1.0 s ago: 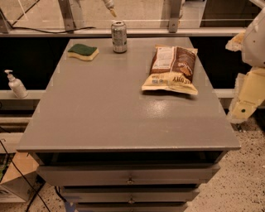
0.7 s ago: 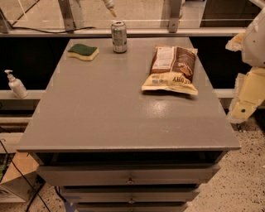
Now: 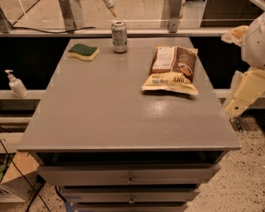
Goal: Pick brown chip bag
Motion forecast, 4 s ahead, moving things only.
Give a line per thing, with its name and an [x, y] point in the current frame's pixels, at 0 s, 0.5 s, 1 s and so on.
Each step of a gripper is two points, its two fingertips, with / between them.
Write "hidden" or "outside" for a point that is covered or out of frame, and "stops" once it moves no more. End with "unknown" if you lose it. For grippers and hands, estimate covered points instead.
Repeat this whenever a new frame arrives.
robot gripper with yellow fingers: [225, 115]/[222, 38] [205, 103]/[204, 34] [189, 94]/[185, 36] [180, 91]/[176, 42] [176, 90]/[174, 48] [174, 90]/[174, 56] [171, 86]/[174, 63] [173, 80]/[173, 68] [171, 70]/[171, 62]

